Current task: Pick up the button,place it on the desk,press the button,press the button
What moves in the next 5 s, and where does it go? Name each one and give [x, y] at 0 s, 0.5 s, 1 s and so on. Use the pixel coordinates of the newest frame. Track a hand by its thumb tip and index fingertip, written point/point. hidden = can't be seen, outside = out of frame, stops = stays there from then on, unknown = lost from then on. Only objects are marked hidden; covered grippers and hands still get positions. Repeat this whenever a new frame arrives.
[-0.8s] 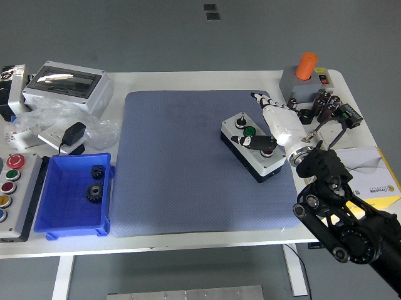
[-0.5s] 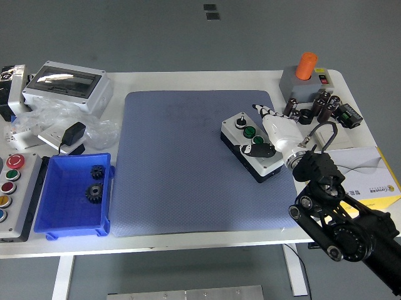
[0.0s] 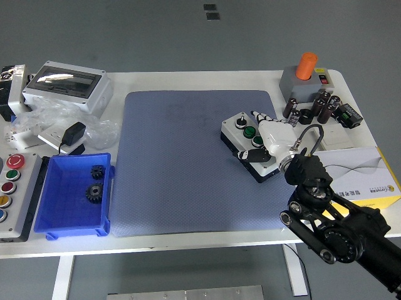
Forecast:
grey push-button control box: [253, 148] [253, 147] [247, 144] [229, 143] [211, 163] [210, 167] [211, 166] [212, 164] [214, 161] stops
white and black robot hand: [233, 154]/[252, 112] [234, 155]/[253, 117] [230, 153]/[247, 118] [215, 156]/[221, 118] [200, 179]/[195, 140] [199, 182]/[192, 145] [200, 182]/[194, 145] [203, 181]/[195, 145] [207, 177]/[196, 140] [209, 176]/[198, 136] [211, 174]/[201, 130]

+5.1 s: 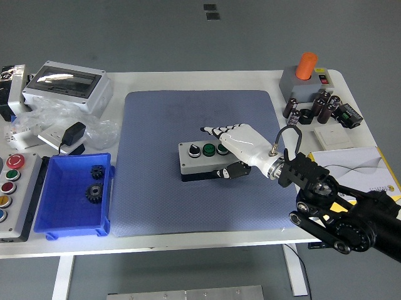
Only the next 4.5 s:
white and black robot hand: [212, 173]/[201, 129] [253, 122]/[248, 73] [261, 143]/[249, 121] [245, 141]/[232, 135] [236, 150]/[226, 143] [233, 152]/[221, 144] [224, 130]/[213, 116] [211, 126]/[217, 80] [232, 115]/[248, 68] [301, 106]/[299, 70]

